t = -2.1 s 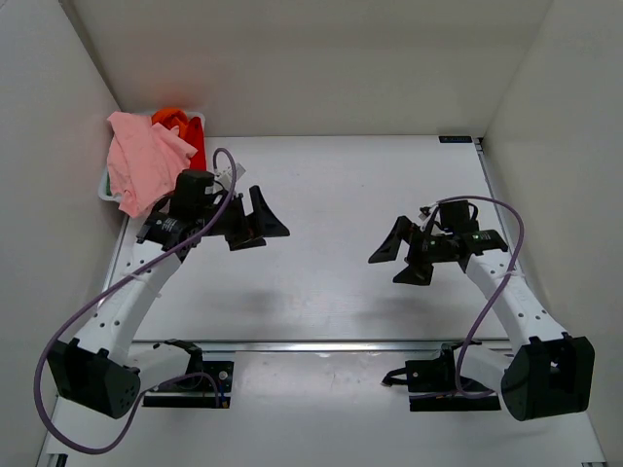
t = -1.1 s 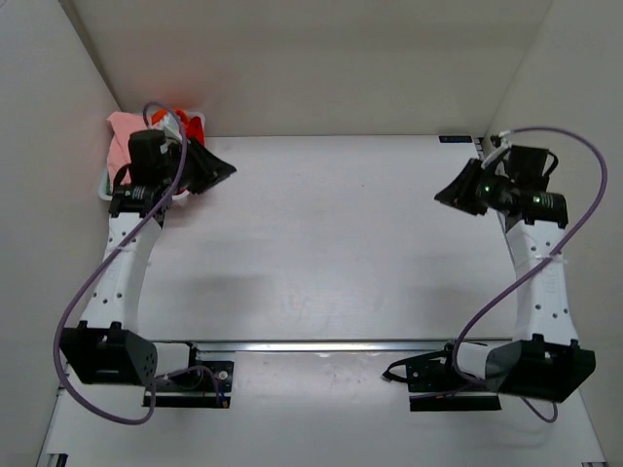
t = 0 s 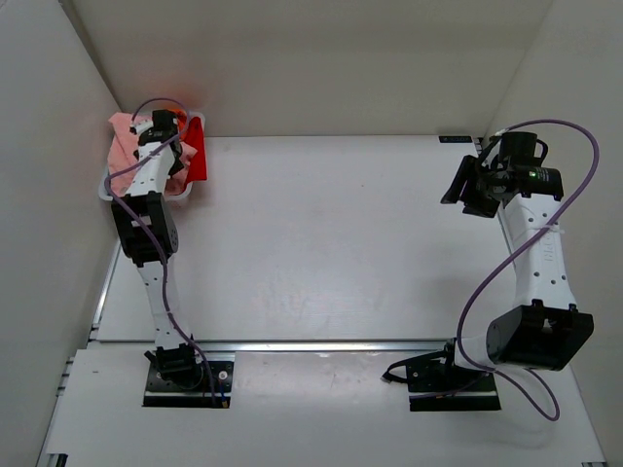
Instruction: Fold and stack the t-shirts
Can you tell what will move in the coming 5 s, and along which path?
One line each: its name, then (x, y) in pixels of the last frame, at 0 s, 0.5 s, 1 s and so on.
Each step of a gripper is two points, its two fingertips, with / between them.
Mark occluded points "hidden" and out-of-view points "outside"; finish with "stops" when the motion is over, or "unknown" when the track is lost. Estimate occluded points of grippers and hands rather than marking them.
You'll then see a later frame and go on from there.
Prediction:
pink t-shirt: (146, 161) (143, 149) (249, 177) (302, 246) (289, 279) (283, 281) (284, 281) (284, 281) (287, 275) (287, 261) (272, 248)
robot's left gripper: (155, 184)/(168, 176) (151, 119)/(152, 118) (235, 54)/(237, 53) (247, 231)/(249, 227) (209, 245)/(216, 237) (219, 291)/(241, 285) (232, 290)/(258, 288) (224, 287)/(248, 287) (233, 274)/(235, 274) (232, 203)/(234, 203) (211, 174)/(213, 173)
robot's right gripper: (444, 202)/(461, 209) (436, 206)/(451, 212) (438, 227)/(452, 232) (420, 247)/(433, 251) (383, 273)/(396, 275) (369, 284)/(381, 286) (366, 271)/(379, 272) (369, 271)/(382, 272) (372, 270)/(384, 272) (367, 267)/(379, 270) (358, 258)/(358, 258)

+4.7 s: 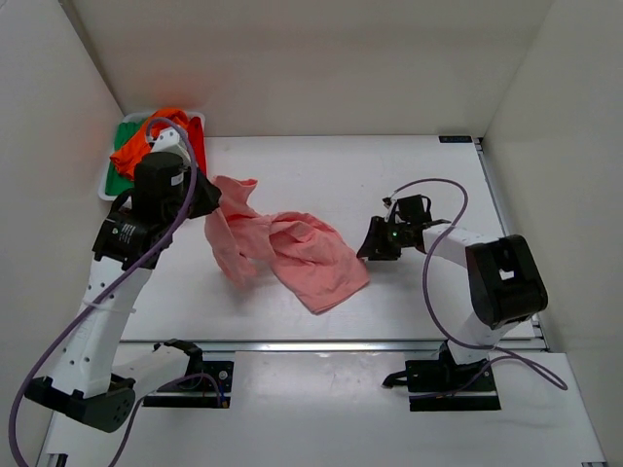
pink t-shirt: (281, 250) (265, 247) (256, 249) (257, 248) (253, 243) (248, 235) (247, 242) (249, 254) (261, 253) (284, 139) (302, 195)
robot's left gripper: (221, 184)/(223, 183) (209, 158)/(211, 157) (210, 168)/(212, 167) (211, 172)/(213, 172) (204, 170)/(206, 169) (187, 108)/(189, 107) (193, 125)/(195, 125) (193, 133)/(195, 133) (198, 135)/(200, 135) (198, 52)/(200, 52) (233, 229)/(235, 229)
robot's right gripper: (358, 256)/(366, 258) (359, 251)/(364, 252) (351, 256)/(366, 257) (354, 256)/(354, 256) (371, 188)/(371, 188) (380, 239)/(380, 239) (373, 322)/(384, 323) (330, 276)/(344, 273) (326, 246)/(326, 246) (399, 127)/(399, 127) (387, 296)/(405, 293)

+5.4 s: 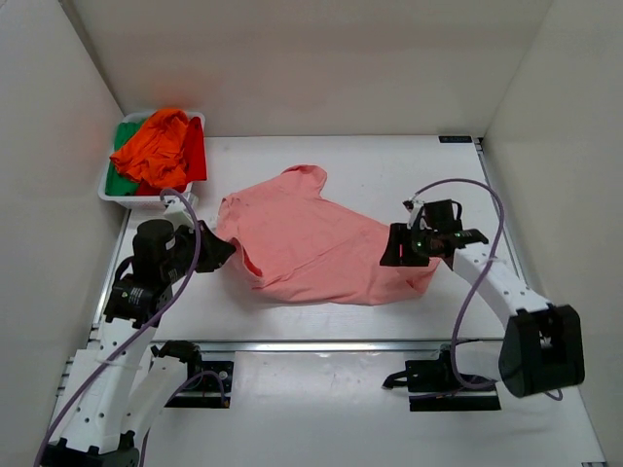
pink t-shirt: (317, 244) (317, 244) (317, 240) (318, 212) (303, 153) (300, 189) (302, 213) (312, 161) (320, 152) (325, 249) (327, 265)
robot's left gripper: (235, 241)/(236, 241) (234, 243)/(236, 243) (237, 248)/(238, 247) (237, 245)/(238, 245) (180, 43)/(182, 42) (133, 15)/(135, 15) (217, 66)/(219, 66) (184, 27)/(186, 27) (240, 193)/(242, 193) (244, 287)/(246, 287) (241, 282)/(242, 282)
robot's right gripper: (381, 262)/(394, 262) (356, 238)/(372, 235) (357, 232)/(370, 230) (362, 234)/(362, 234) (421, 112)/(421, 112) (483, 108)/(483, 108) (421, 109)/(421, 109) (471, 46)/(471, 46) (438, 184)/(438, 184) (429, 298)/(429, 298) (425, 314)/(425, 314)

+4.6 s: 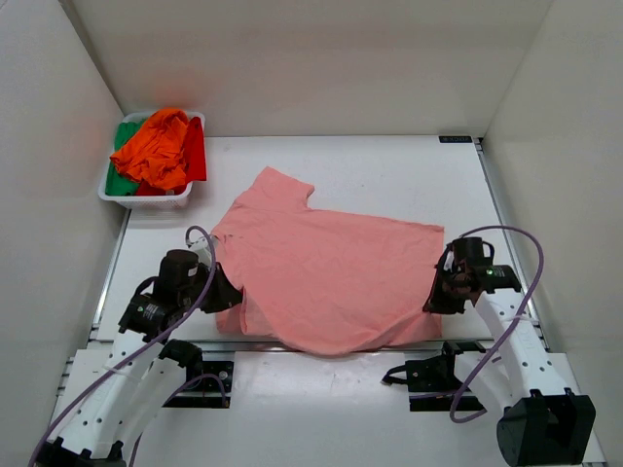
pink t-shirt: (326, 270) (328, 245) (329, 159) (296, 193) (322, 267) (332, 264) (335, 271) (330, 273) stops
robot's left gripper: (243, 293)/(244, 293) (238, 263)/(240, 263) (200, 69)/(202, 69) (154, 68)/(157, 68) (261, 129)/(263, 129) (277, 188)/(278, 187) (258, 256)/(260, 257) (259, 272)/(260, 273) (245, 201)/(263, 213) (253, 245)/(268, 238) (253, 233)/(266, 221)
robot's right gripper: (425, 309)/(425, 309) (427, 296)/(427, 296) (467, 130)/(467, 130) (488, 128)/(488, 128) (438, 156)/(438, 156) (433, 179)/(433, 179) (431, 219)/(431, 219) (422, 234)/(422, 234) (411, 235)/(411, 235) stops

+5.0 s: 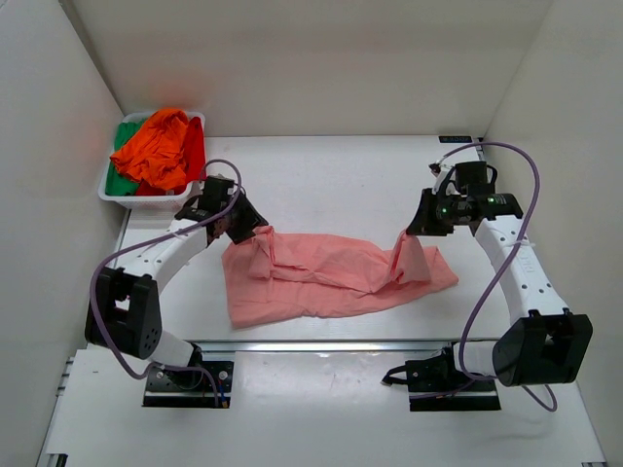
pink t-shirt: (326, 275) (326, 275) (328, 274) (348, 265) (368, 256) (363, 278) (365, 282) (366, 283) (344, 290) (330, 295) (328, 296)
robot's left gripper: (254, 233)/(267, 221) (253, 238)/(265, 224) (258, 228)/(258, 228) (256, 144)/(256, 144) (215, 61)/(215, 61) (309, 245)/(319, 241) (358, 185)/(378, 183) (380, 222)/(401, 211) (320, 245)/(335, 240) (253, 254)/(274, 243) (251, 221)/(255, 217)
robot's right gripper: (408, 232)/(408, 232) (404, 232)/(404, 232) (404, 232)/(404, 232) (421, 193)/(421, 193) (467, 137)/(467, 137) (449, 219)/(449, 219) (448, 229)/(448, 229) (447, 226)/(447, 226) (449, 225)/(449, 225) (431, 253)/(431, 253) (423, 249)/(423, 249)

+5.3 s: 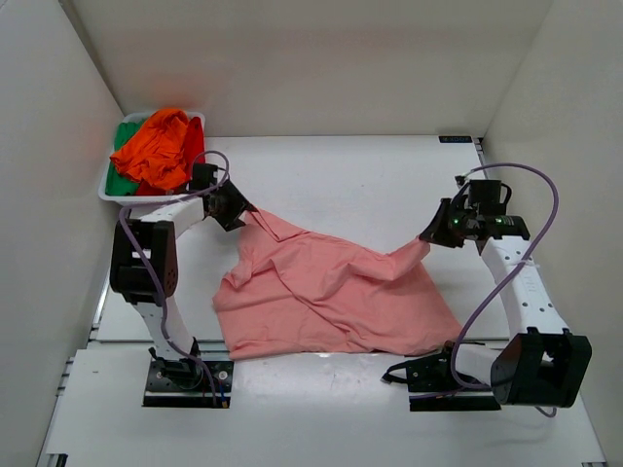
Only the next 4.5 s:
pink t-shirt: (329, 296) (329, 296) (329, 295) (332, 284) (327, 238) (317, 189) (324, 182) (327, 183) (326, 189) (326, 261)
robot's left gripper: (244, 224)/(257, 210) (248, 218)/(259, 203) (249, 211)/(257, 198) (257, 194)/(257, 194) (200, 42)/(200, 42) (171, 32)/(171, 32) (215, 67)/(215, 67) (170, 30)/(170, 30) (253, 200)/(253, 200) (243, 291)/(243, 291)
robot's right gripper: (421, 237)/(421, 237) (419, 233)/(419, 233) (418, 230)/(418, 230) (420, 222)/(420, 222) (467, 157)/(467, 157) (496, 146)/(496, 146) (456, 135)/(456, 135) (480, 82)/(480, 82) (443, 205)/(443, 205) (422, 309)/(422, 309)

